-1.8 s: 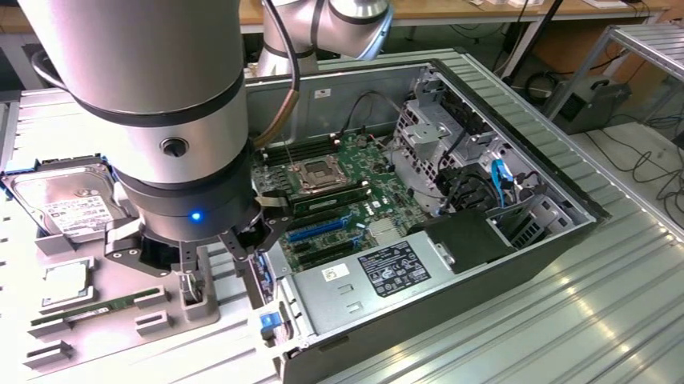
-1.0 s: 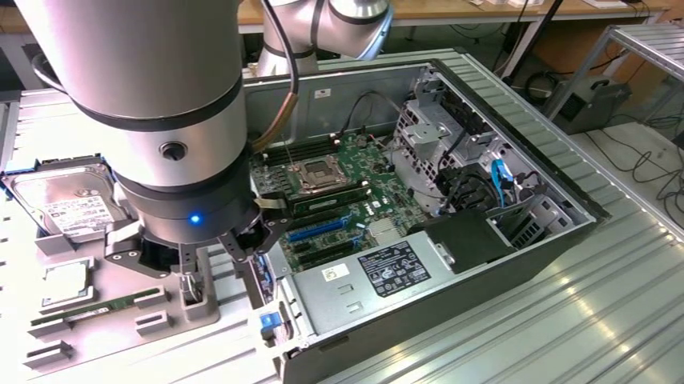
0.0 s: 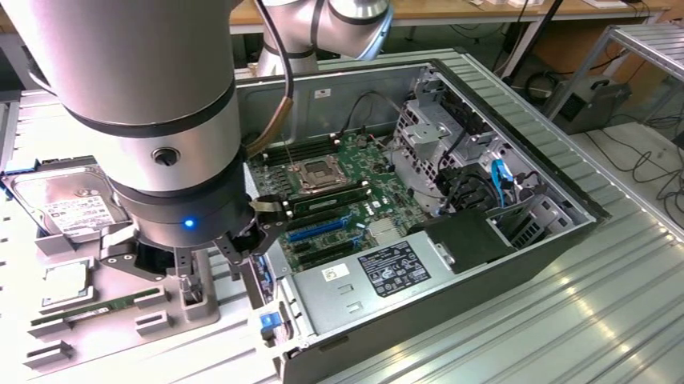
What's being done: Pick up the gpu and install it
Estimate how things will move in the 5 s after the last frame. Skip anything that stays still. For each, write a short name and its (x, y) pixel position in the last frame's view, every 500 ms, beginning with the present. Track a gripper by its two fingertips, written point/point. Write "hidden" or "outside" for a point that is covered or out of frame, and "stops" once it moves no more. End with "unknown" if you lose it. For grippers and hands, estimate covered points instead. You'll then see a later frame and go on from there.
gripper: (235, 274)/(200, 283) (232, 273)/(197, 282) (230, 267)/(195, 276) (228, 262)/(194, 271) (226, 256)/(193, 265) (224, 249)/(191, 257) (222, 243)/(190, 251) (220, 234)/(187, 242) (217, 224)/(185, 231) (214, 215)/(183, 222) (212, 208)/(181, 215)

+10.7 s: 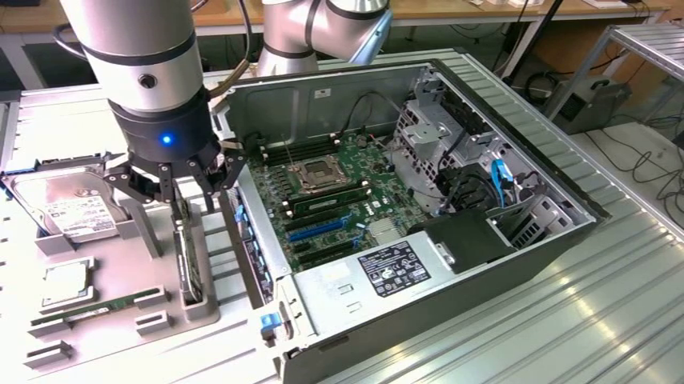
gripper: (210, 208)/(182, 214) (209, 209)/(180, 215) (202, 212)/(173, 217) (197, 213)/(168, 219) (196, 214)/(167, 220) stops

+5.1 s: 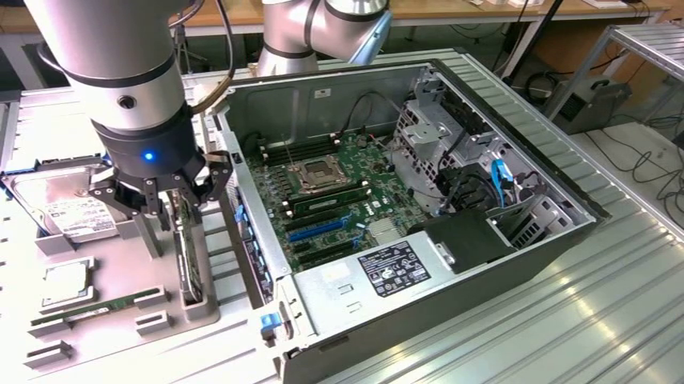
gripper: (198, 219)/(169, 225) (198, 220)/(170, 226) (198, 220)/(170, 226) (198, 221)/(170, 227) (195, 229)/(167, 235) (193, 241)/(173, 245) (189, 238)/(175, 241) (188, 235)/(174, 238) stops

